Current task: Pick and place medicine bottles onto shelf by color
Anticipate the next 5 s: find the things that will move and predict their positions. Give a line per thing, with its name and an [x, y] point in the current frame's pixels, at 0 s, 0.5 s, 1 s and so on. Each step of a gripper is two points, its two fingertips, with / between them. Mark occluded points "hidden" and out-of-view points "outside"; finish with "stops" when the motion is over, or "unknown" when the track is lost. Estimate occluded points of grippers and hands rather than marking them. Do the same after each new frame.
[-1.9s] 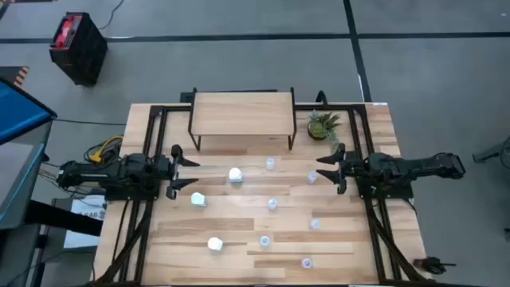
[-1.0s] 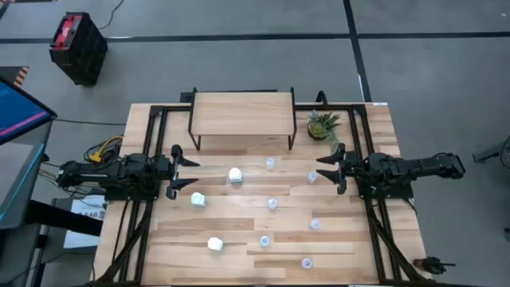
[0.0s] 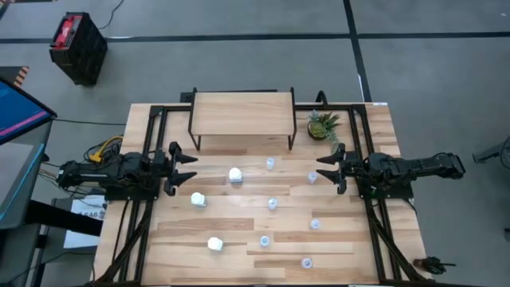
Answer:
small pale blue medicine bottle: [312, 177] [312, 177] [312, 177] [312, 177] [312, 177] [312, 177] hidden hidden hidden hidden [269, 86]
robot's left gripper: [198, 160]/[197, 172] [194, 150]/[194, 164] [218, 144]/[222, 157] [226, 142]/[230, 155] stops
robot's right gripper: [316, 171]/[316, 160] [318, 167]/[318, 155] [332, 147]/[332, 135] [331, 150]/[331, 137] [326, 166]/[330, 155] [318, 178]/[319, 166] [315, 182]/[316, 171] [312, 184]/[313, 173] [306, 175]/[306, 168] [274, 128]/[274, 120] [269, 80]/[270, 71]

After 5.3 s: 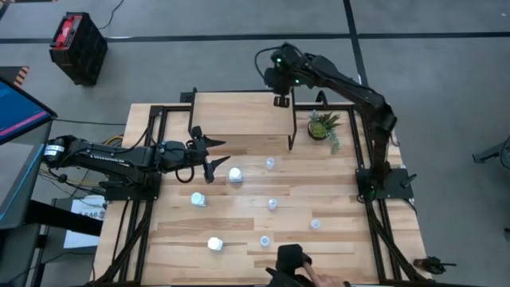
robot's right gripper: [270, 88]/[271, 81] [278, 102]/[278, 94] [280, 109]/[281, 102] [278, 109]/[279, 99] [280, 106]/[281, 95] [292, 116]/[295, 106] [316, 168]/[320, 157] [330, 216]/[336, 207] [323, 231]/[331, 225] [313, 222]/[323, 211] [323, 215]/[333, 202]

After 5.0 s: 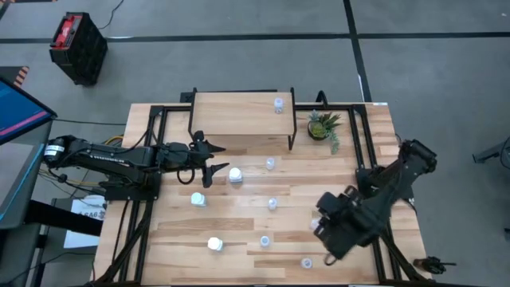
robot's right gripper: [323, 215]/[333, 202] [327, 221]/[339, 212] [317, 220]/[328, 212] [312, 228]/[323, 218] [313, 227]/[323, 218] [313, 227]/[323, 217] [311, 226]/[319, 217] [312, 227]/[320, 218] [313, 228]/[320, 220] [312, 225]/[317, 219] [292, 194]/[296, 188]

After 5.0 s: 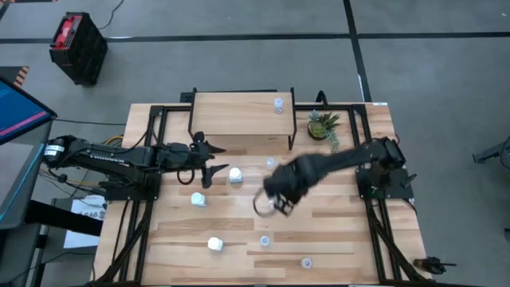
robot's right gripper: [292, 194]/[296, 188] [284, 133]/[289, 129] [278, 114]/[283, 111] [279, 113]/[284, 110] [266, 115]/[271, 112] [266, 120]/[270, 116] [281, 117]/[287, 114] [280, 119]/[286, 115] [278, 120]/[287, 114] [277, 116]/[285, 110] [281, 152]/[285, 143]

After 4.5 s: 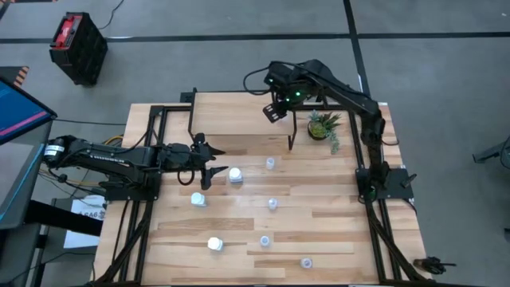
robot's right gripper: [277, 116]/[285, 110] [281, 152]/[285, 143] [286, 206]/[290, 198] [288, 240]/[291, 237] [319, 240]/[321, 239] [320, 245]/[323, 244] [305, 255]/[318, 247] [301, 264]/[315, 258] stops

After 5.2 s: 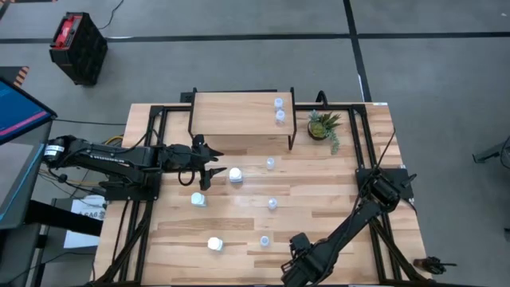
robot's right gripper: [301, 265]/[315, 258] [302, 266]/[315, 258] [302, 265]/[315, 257] [302, 266]/[314, 257] [303, 268]/[315, 259] [303, 268]/[311, 263] [303, 248]/[309, 242] [284, 188]/[289, 182] [284, 141]/[289, 137] [281, 132]/[287, 129] [281, 127]/[287, 123]

